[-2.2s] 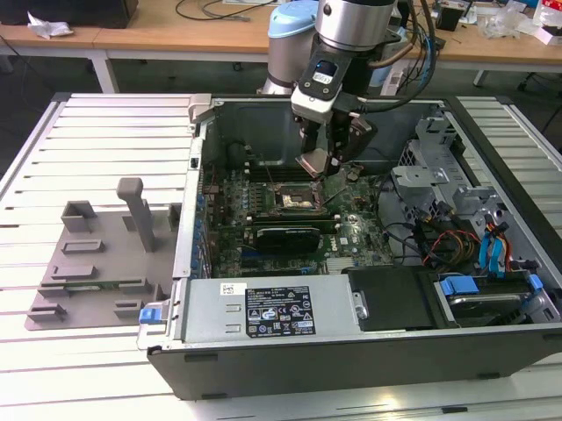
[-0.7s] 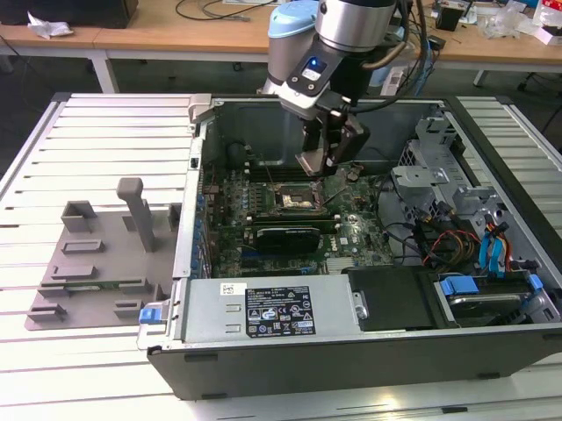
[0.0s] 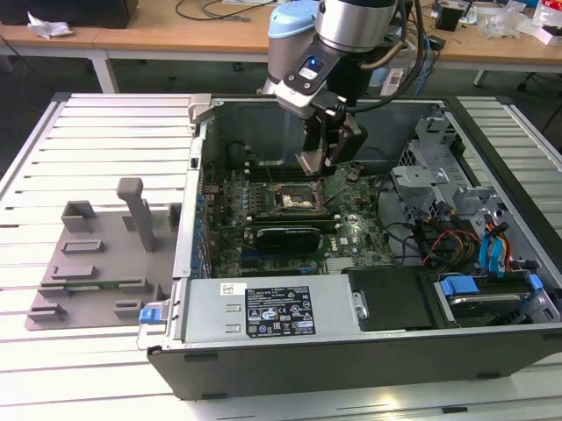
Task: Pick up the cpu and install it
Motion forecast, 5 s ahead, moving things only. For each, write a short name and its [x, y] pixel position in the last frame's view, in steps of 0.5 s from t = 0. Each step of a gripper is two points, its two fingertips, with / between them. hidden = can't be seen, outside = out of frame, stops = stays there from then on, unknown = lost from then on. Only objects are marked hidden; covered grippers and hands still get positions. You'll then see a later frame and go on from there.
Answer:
square silver CPU: [313, 162] [313, 162] [313, 162] [313, 162] [313, 162] [312, 164] [312, 166] [311, 168] [311, 170] stops
gripper: [323, 180]/[310, 160] [322, 180]/[310, 159] [321, 180]/[311, 159] [321, 180]/[311, 159] [320, 180]/[312, 159] [320, 180]/[312, 159] [319, 183]/[311, 162] [319, 185]/[311, 165] [318, 188]/[311, 167] [318, 190]/[310, 170] [317, 193]/[310, 172]

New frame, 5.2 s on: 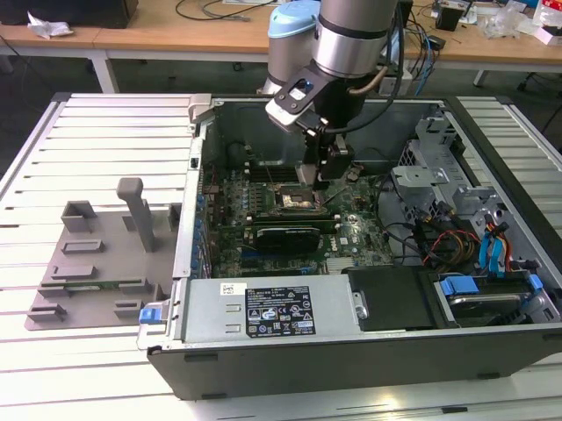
square silver CPU: [310, 175] [309, 177] [309, 179] [309, 180] [309, 181] [307, 181] [305, 182] [304, 184] [304, 186] stops
gripper: [317, 193]/[310, 173] [317, 195]/[309, 174] [316, 197]/[309, 176] [316, 199]/[309, 178] [316, 201]/[308, 180] [313, 198]/[306, 178] [311, 199]/[304, 179] [310, 202]/[303, 182] [310, 204]/[303, 184] stops

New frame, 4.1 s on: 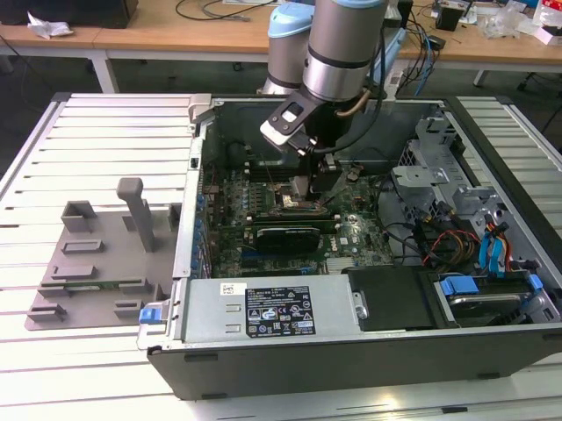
square silver CPU: [304, 187] [303, 188] [303, 189] [302, 190] [302, 191] [301, 192] [301, 193] [300, 193] [299, 195] stops
gripper: [310, 204]/[303, 184] [309, 206]/[303, 186] [309, 208]/[302, 188] [308, 209]/[303, 189] [306, 207]/[302, 188] [305, 207]/[301, 188] [304, 209]/[301, 190] [302, 208]/[299, 189] [299, 211]/[296, 192] stops

